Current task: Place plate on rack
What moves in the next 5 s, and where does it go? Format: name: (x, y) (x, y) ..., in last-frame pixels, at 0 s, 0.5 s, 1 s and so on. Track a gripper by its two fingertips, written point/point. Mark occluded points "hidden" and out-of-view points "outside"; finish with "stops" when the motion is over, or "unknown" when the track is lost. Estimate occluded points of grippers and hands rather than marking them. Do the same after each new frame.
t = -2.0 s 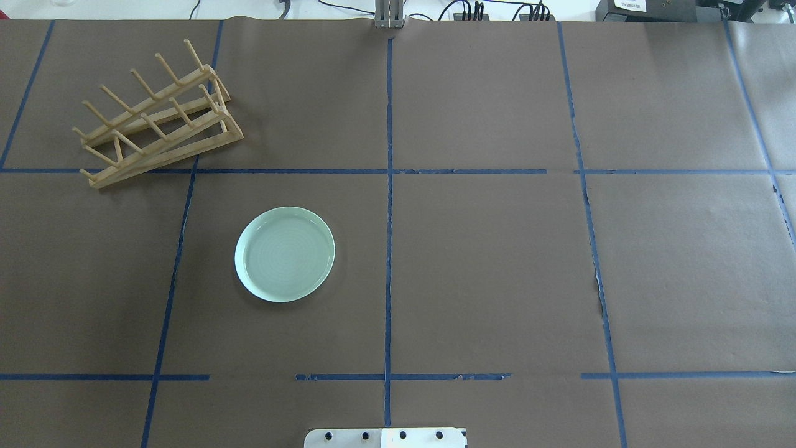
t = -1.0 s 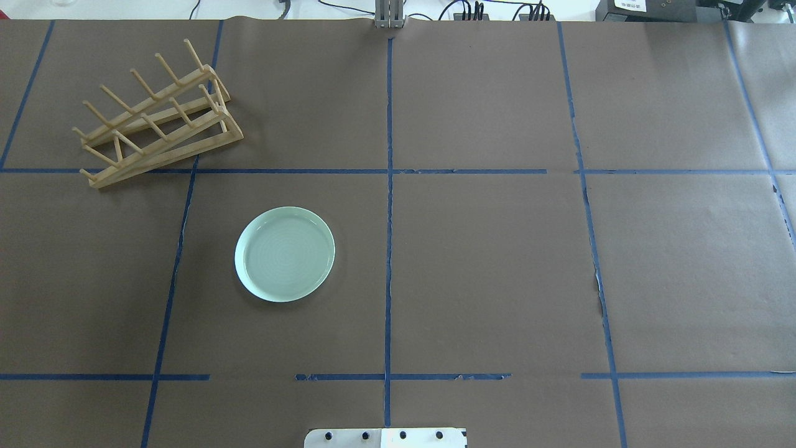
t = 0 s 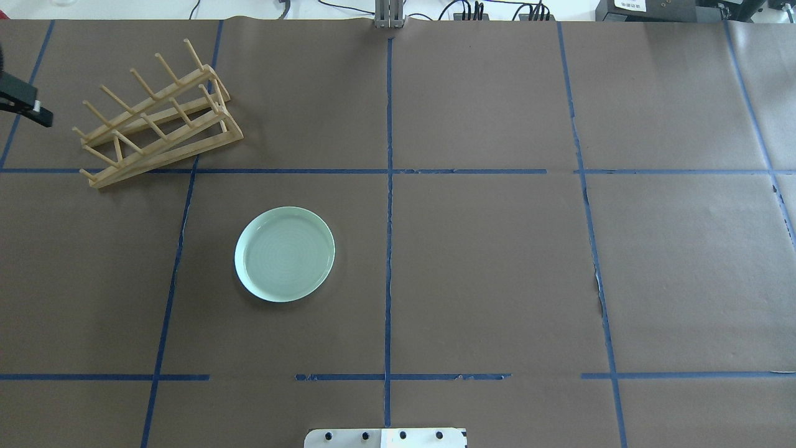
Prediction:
pale green plate: (285, 254) (285, 254) (285, 254) (285, 254) (285, 254) (284, 253) (276, 222) (248, 121) (220, 50) (192, 32) (164, 15)
robot's left gripper: outside/(54, 123) (160, 173)/(214, 155) (255, 216)/(302, 200) (299, 226)/(342, 215) (308, 235)/(344, 225) (319, 237)/(332, 234) (330, 221)/(333, 220) (319, 95)/(320, 94) outside outside outside

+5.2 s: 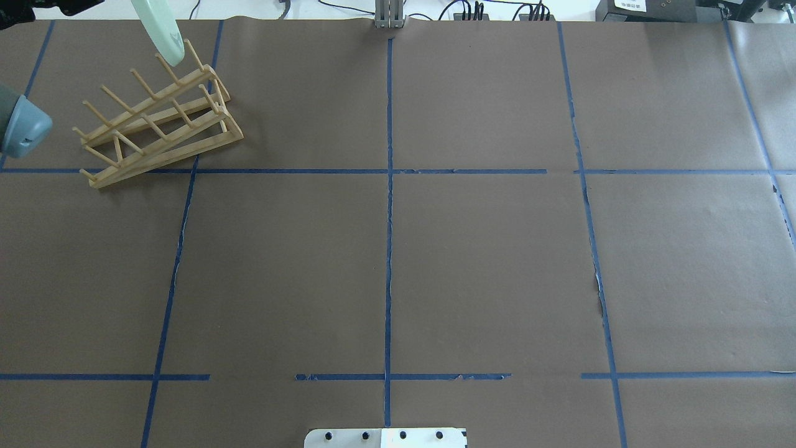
pale green plate: (154, 9) (159, 26) (162, 45) (166, 57) (169, 66) (171, 66) (176, 67) (185, 70) stops
robot's left gripper: outside outside (154, 26)/(154, 26) (160, 43)/(161, 42) (165, 48)/(166, 48) (168, 50)/(168, 49) (170, 48)/(170, 47) (164, 52)/(174, 32) (134, 36)/(147, 9) (16, 46)/(35, 28) outside

